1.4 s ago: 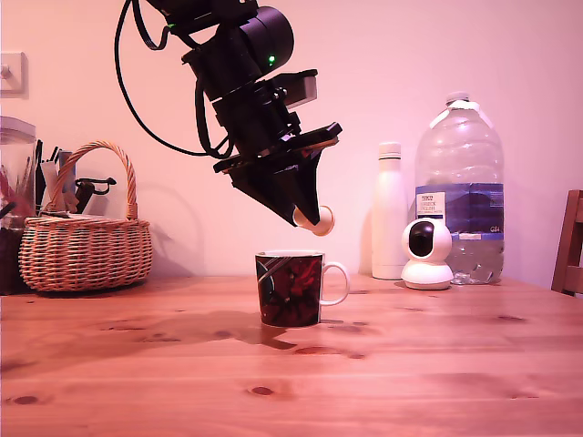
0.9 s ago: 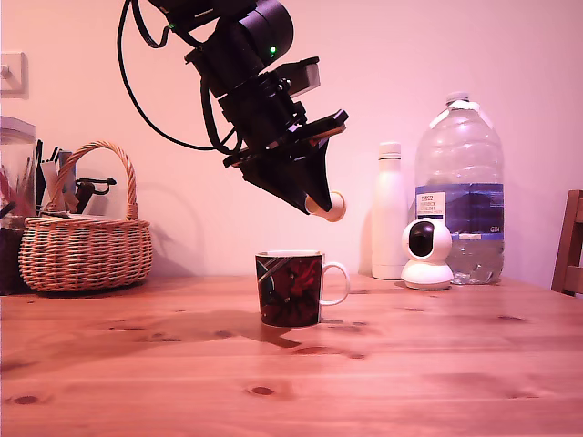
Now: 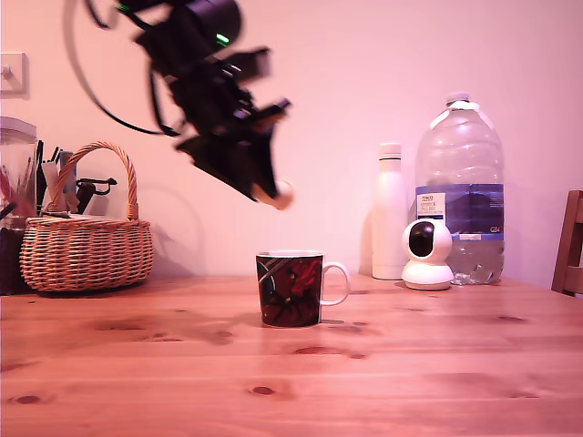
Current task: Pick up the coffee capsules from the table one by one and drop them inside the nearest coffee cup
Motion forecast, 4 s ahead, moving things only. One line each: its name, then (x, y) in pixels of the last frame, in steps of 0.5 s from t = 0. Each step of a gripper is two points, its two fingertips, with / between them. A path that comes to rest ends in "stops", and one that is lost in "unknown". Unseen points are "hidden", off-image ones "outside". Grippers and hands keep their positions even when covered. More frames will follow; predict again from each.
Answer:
cream coffee capsule: (274, 193) (280, 191) (289, 192) (280, 202) (284, 242) (285, 242) hidden hidden hidden
gripper: (265, 200)/(278, 197) (263, 198)/(276, 195) (272, 197)/(285, 194) (265, 205)/(279, 203) (269, 244)/(283, 245) (273, 243)/(286, 243) (272, 239)/(299, 239) (291, 236)/(325, 235) (305, 148)/(312, 146)

